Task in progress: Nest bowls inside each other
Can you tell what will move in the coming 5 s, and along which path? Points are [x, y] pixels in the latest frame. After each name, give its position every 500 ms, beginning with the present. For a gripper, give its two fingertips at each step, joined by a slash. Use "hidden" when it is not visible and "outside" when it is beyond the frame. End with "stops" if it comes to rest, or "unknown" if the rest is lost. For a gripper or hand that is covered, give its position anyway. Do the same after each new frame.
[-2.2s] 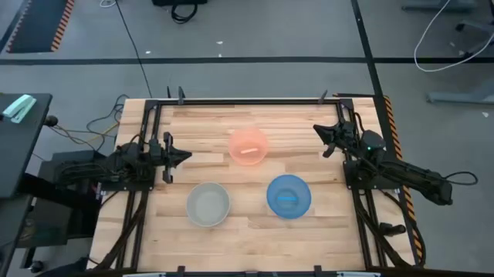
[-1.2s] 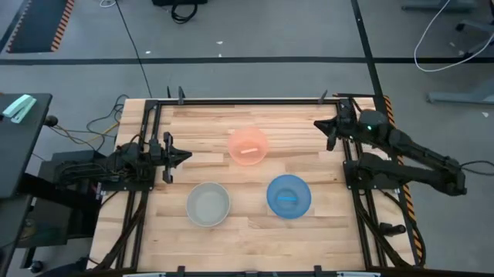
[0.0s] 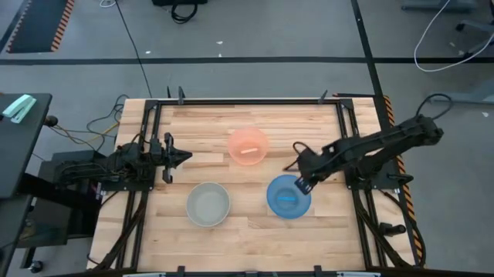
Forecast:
blue bowl: [289, 196] [288, 197] [287, 198] [286, 199] [283, 202] [283, 202] [282, 202] [282, 202] [282, 202] [281, 204] [279, 200]
robot's right gripper: [304, 183]/[307, 180] [305, 189]/[307, 186] [307, 185]/[310, 182] [303, 187]/[306, 184] [300, 188]/[303, 186] [298, 190]/[300, 188] [298, 190]/[301, 187] [298, 191]/[300, 188] [298, 192]/[301, 190] [292, 197]/[294, 195] [290, 189]/[290, 188]

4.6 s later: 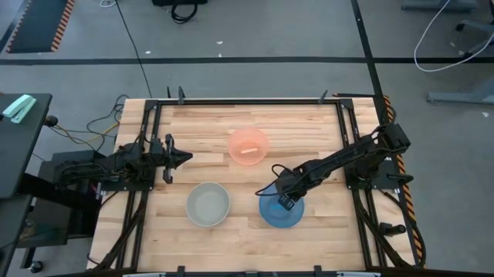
blue bowl: [281, 205] [279, 199] [259, 172] [253, 147] [253, 140] [250, 143] [256, 150] [251, 156] stops
pink bowl: [249, 146] [249, 146] [249, 146] [249, 146] [249, 146] [249, 145] [255, 152] [251, 157] stops
robot's right gripper: [292, 196]/[293, 194] [289, 186]/[289, 186] [268, 158]/[269, 157] [265, 135]/[266, 134] [264, 131]/[265, 130] [261, 135]/[261, 135] [267, 141]/[268, 141] [260, 147]/[261, 146] [260, 149]/[262, 146] [260, 143]/[264, 140] [261, 138]/[263, 137]

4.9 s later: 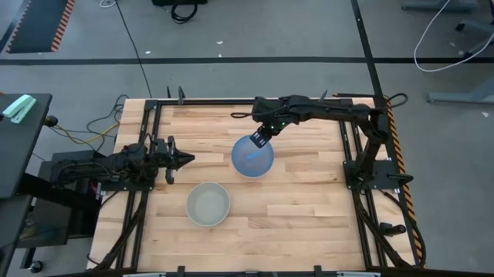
robot's left gripper: [195, 157]/[195, 158] [195, 157]/[195, 158] [195, 157]/[195, 158] [195, 157]/[195, 158] [195, 157]/[195, 158] [195, 157]/[195, 158] [195, 159]/[195, 160] [191, 168]/[191, 169] [189, 169]/[189, 170] [189, 182]/[189, 182] [191, 185]/[191, 186]
robot's right gripper: [261, 137]/[264, 134] [262, 139]/[262, 139] [267, 144]/[267, 144] [263, 148]/[263, 148] [268, 158]/[268, 158] [268, 161]/[268, 161] [266, 155]/[266, 154] [271, 145]/[271, 144] [282, 151]/[285, 148] [286, 157]/[289, 154] [286, 163]/[289, 160]

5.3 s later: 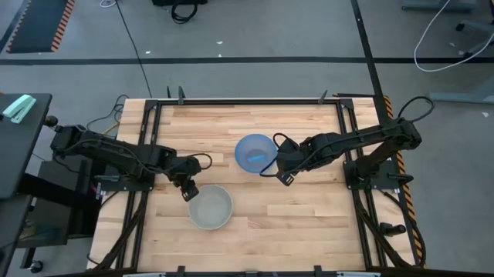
gray bowl: [211, 207] [210, 207] [209, 206] [211, 209] [211, 206] [221, 196] [237, 175] [249, 157] [254, 148] [255, 149] [257, 153]
robot's left gripper: [194, 190]/[195, 191] [194, 190]/[196, 193] [193, 192]/[195, 195] [199, 194]/[200, 195] [201, 191]/[201, 191] [214, 183]/[214, 183] [227, 156]/[227, 156] [241, 142]/[241, 142] [241, 133]/[241, 133] [243, 137]/[243, 137] [244, 141]/[244, 141]
robot's right gripper: [288, 165]/[291, 162] [288, 165]/[291, 162] [288, 165]/[291, 162] [288, 167]/[291, 164] [288, 167]/[290, 164] [287, 170]/[289, 166] [299, 179]/[302, 175] [298, 179]/[300, 175] [298, 177]/[300, 174] [297, 169]/[299, 165] [296, 168]/[298, 164]

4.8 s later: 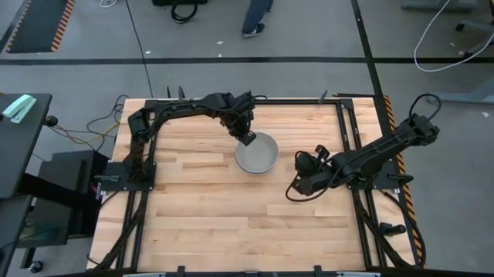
robot's left gripper: [245, 141]/[245, 141] [244, 142]/[244, 142] [244, 141]/[244, 142] [243, 139]/[246, 141] [239, 135]/[243, 138] [229, 133]/[232, 138] [227, 138]/[229, 143] [211, 132]/[214, 138] [201, 137]/[204, 143] [195, 149]/[198, 155] [198, 154]/[201, 161]
robot's right gripper: [296, 168]/[298, 164] [295, 168]/[298, 164] [295, 168]/[297, 164] [295, 168]/[297, 164] [295, 168]/[297, 164] [295, 168]/[297, 165] [294, 169]/[297, 165] [295, 176]/[297, 172] [299, 183]/[301, 179] [306, 194]/[308, 190] [307, 198]/[308, 193]

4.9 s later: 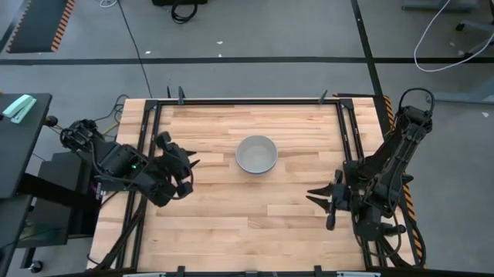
robot's left gripper: [196, 153]/[200, 160] [209, 169]/[210, 176] [217, 205]/[218, 212] [222, 242]/[219, 250] [222, 209]/[219, 217] [229, 185]/[226, 192] [209, 170]/[207, 176] [185, 167]/[182, 174] [178, 164]/[174, 171] [167, 159]/[164, 167] [169, 160]/[165, 167]
robot's right gripper: [307, 196]/[308, 191] [307, 204]/[308, 199] [317, 240]/[315, 233] [347, 263]/[341, 258] [361, 248]/[355, 243] [361, 233]/[355, 229] [355, 225]/[350, 221] [355, 217]/[349, 213] [359, 211]/[354, 207] [364, 205]/[359, 201] [370, 196]/[364, 192]

